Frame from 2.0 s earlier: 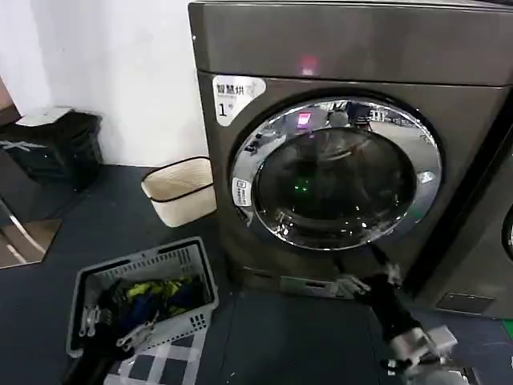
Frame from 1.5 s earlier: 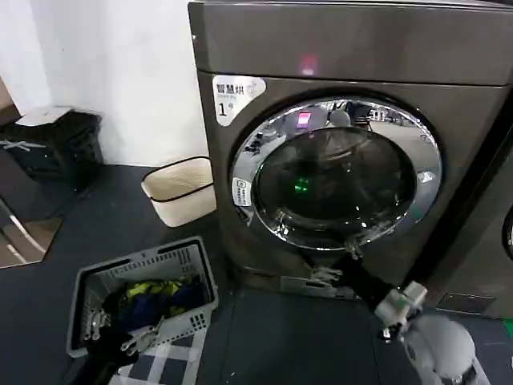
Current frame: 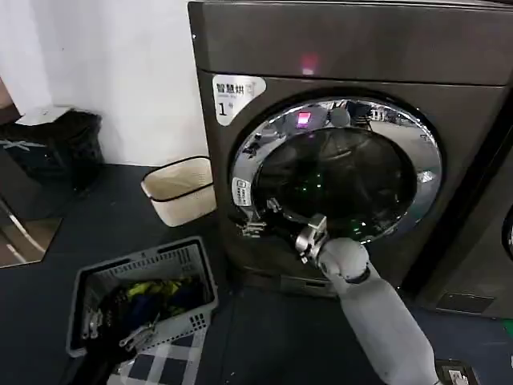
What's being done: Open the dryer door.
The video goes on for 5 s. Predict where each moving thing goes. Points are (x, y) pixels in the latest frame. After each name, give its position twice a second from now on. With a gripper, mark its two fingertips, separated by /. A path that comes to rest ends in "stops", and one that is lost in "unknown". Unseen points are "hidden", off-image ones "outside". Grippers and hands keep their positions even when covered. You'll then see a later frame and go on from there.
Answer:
round chrome-rimmed dryer door: (337, 174) (336, 185) (337, 198) (345, 215) (353, 230) (354, 232) (355, 232) (366, 241) (414, 271) (460, 280) (491, 278)
left gripper: (122, 286)/(163, 302) (118, 269)/(156, 281) (119, 253)/(153, 261) (143, 237)/(169, 249) (169, 225)/(189, 241) (214, 230)/(237, 250) (263, 236)/(286, 263) (301, 248)/(321, 279) (340, 259)/(362, 294) (386, 271)/(407, 308) (427, 272)/(450, 311)
right gripper: (228, 216)/(252, 195) (234, 247)/(255, 216) (242, 280)/(260, 240) (265, 326)/(278, 276) (287, 360)/(297, 302) (331, 324)/(348, 279) (377, 285)/(402, 251) outside outside outside outside

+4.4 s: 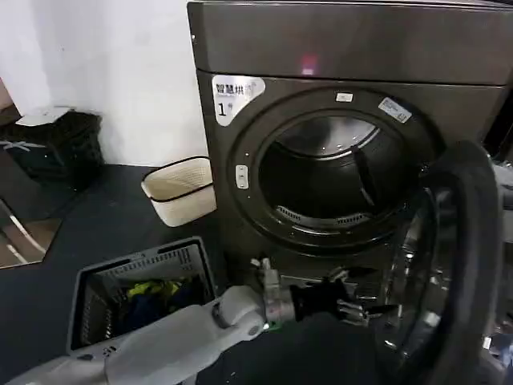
round chrome-rimmed dryer door: (454, 281) (486, 279) (511, 273) (511, 268) stops
left gripper: (378, 270)/(398, 307) (418, 274)/(442, 314) (463, 263)/(481, 298) (473, 255)/(504, 293) (434, 233)/(464, 268) (396, 211)/(424, 242) (321, 223)/(341, 258) (243, 250)/(258, 287) (167, 266)/(179, 304) (130, 273)/(135, 312) (106, 278)/(107, 318)

